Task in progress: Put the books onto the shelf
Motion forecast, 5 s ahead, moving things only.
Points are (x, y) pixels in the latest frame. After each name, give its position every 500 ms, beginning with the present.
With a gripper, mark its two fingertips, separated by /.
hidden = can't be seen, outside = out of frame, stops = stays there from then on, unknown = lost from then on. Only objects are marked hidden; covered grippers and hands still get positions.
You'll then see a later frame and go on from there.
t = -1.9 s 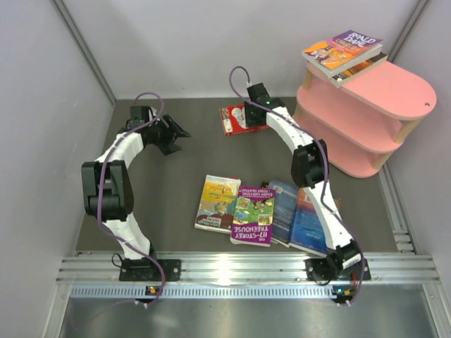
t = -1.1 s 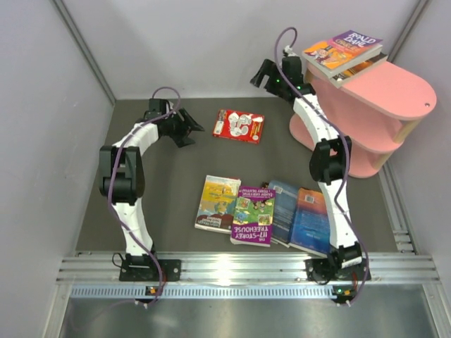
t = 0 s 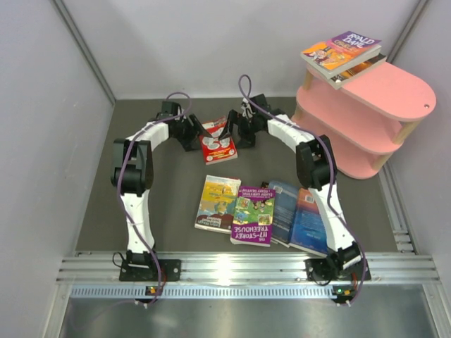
red book with white speech bubbles: (217, 141) (216, 137) (224, 110) (232, 83) (306, 67) (410, 67) (406, 83) (400, 87) (402, 85) (410, 82) (406, 85)
robot's left gripper: (201, 147)/(211, 137) (203, 139)/(210, 127) (205, 141)/(211, 132) (197, 140)/(207, 129) (193, 151)/(204, 141) (195, 156)/(205, 147) (196, 159)/(206, 150) (195, 161)/(205, 151) (193, 164)/(203, 155) (191, 183)/(207, 170) (196, 195)/(213, 183)
robot's right gripper: (220, 139)/(235, 147) (221, 144)/(228, 149) (222, 153)/(223, 154) (220, 133)/(222, 133) (319, 43)/(321, 44) (391, 85)/(392, 87) (397, 100)/(397, 102) (394, 89)/(397, 106) (412, 83)/(425, 108) (295, 113)/(314, 121) (261, 185)/(283, 193)

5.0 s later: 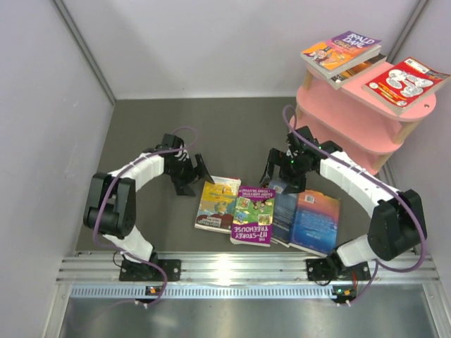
purple Treehouse book: (253, 215) (250, 217) (247, 218) (274, 131) (301, 42) (319, 28) (334, 38) (349, 47) (353, 50) stops
robot's left gripper: (196, 194)/(213, 183) (192, 183)/(210, 172) (195, 199)/(212, 188) (195, 184)/(212, 175) (195, 183)/(212, 173) (195, 170)/(213, 161) (204, 129)/(221, 119) (233, 56)/(237, 41) (256, 60)/(260, 46) (250, 65)/(258, 52) (250, 73)/(259, 60)
robot's right gripper: (261, 184)/(283, 192) (258, 202)/(277, 213) (256, 213)/(259, 216) (256, 188)/(260, 190) (309, 49)/(311, 52) (348, 17)/(348, 21) (349, 40)/(348, 45) (364, 49)/(364, 55) (365, 33)/(361, 58) (362, 55)/(365, 79) (366, 58)/(370, 82)

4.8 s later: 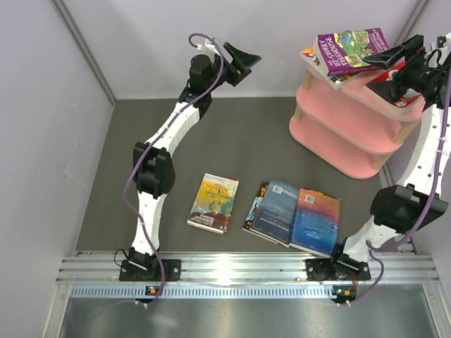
blue and orange book: (315, 222) (315, 222) (315, 222) (315, 222) (315, 222) (315, 222) (317, 222) (322, 221) (323, 216) (321, 211) (321, 211)
robot's left gripper: (250, 69)/(258, 57) (248, 75)/(257, 63) (246, 77)/(256, 65) (239, 91)/(252, 80) (233, 119)/(250, 111) (252, 186)/(270, 185) (243, 191)/(261, 190) (235, 192)/(254, 190) (235, 190)/(253, 189) (231, 180)/(249, 177) (195, 180)/(214, 173)
robot's right gripper: (365, 60)/(369, 84) (373, 50)/(375, 75) (375, 36)/(375, 62) (378, 43)/(385, 67) (337, 104)/(357, 122) (300, 200)/(324, 212) (285, 227)/(311, 229) (304, 241)/(307, 241) (283, 200)/(284, 200) (269, 194)/(297, 195) (231, 188)/(253, 194)

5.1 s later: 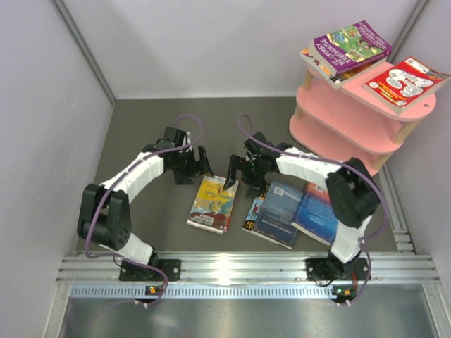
yellow illustrated book: (213, 204) (218, 204) (220, 202) (231, 164) (312, 88) (388, 42) (419, 48) (419, 61) (415, 72) (415, 77) (415, 80)
robot's left gripper: (194, 183)/(213, 176) (199, 205)/(215, 198) (204, 206)/(219, 199) (202, 191)/(220, 184) (199, 187)/(216, 179) (200, 181)/(217, 174) (200, 176)/(217, 169) (202, 176)/(218, 169) (204, 179)/(220, 172) (204, 180)/(220, 173) (205, 177)/(220, 169)
robot's right gripper: (224, 190)/(245, 197) (216, 195)/(234, 202) (227, 194)/(230, 195) (232, 173)/(236, 173) (316, 74)/(319, 76) (401, 32)/(402, 36) outside/(449, 46) (442, 59)/(442, 63) (439, 71)/(441, 76) (432, 79)/(447, 94) (440, 78)/outside

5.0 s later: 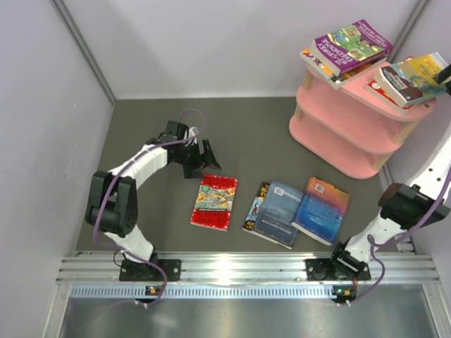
red Treehouse book: (214, 202) (214, 202) (215, 202) (217, 200) (220, 195) (223, 191) (227, 188) (231, 186) (230, 183) (227, 169) (267, 110)
robot's left gripper: (205, 177)/(220, 169) (205, 176)/(220, 168) (199, 192)/(216, 184) (208, 200)/(211, 198) (215, 192)/(215, 192) (213, 184)/(213, 184) (218, 180)/(218, 180) (217, 177)/(217, 177) (217, 177)/(217, 177) (215, 179)/(220, 173) (199, 170)/(211, 162)
robot's right gripper: (440, 78)/outside (364, 55)/(387, 66) (242, 170)/(258, 177) (228, 182)/(243, 191) (236, 181)/(251, 190) (230, 190)/(242, 197) (231, 190)/(245, 198) (234, 184)/(249, 192) (237, 188)/(240, 190) (233, 177)/(236, 178) (237, 118)/(241, 118)

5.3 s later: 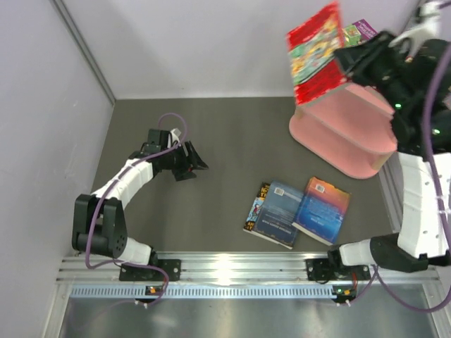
red Treehouse book: (319, 54) (386, 49) (437, 48) (422, 62) (419, 66) (419, 75) stops
blue and orange book: (321, 211) (321, 211) (321, 211) (321, 211) (321, 211) (321, 211) (321, 211) (321, 211) (322, 212) (325, 217) (327, 220)
robot's left gripper: (196, 176)/(208, 168) (195, 177)/(206, 170) (194, 182)/(205, 175) (195, 186)/(205, 179) (196, 188)/(207, 180) (197, 186)/(207, 179) (198, 186)/(208, 179) (224, 186)/(237, 183) (222, 191)/(235, 188) (215, 193)/(229, 189) (214, 193)/(228, 189)
robot's right gripper: (334, 51)/(338, 53) outside outside (450, 71)/(448, 76) outside/(448, 74) outside outside (302, 159)/(323, 172) (286, 208)/(312, 215) (300, 226)/(307, 226) (283, 221)/(283, 221)

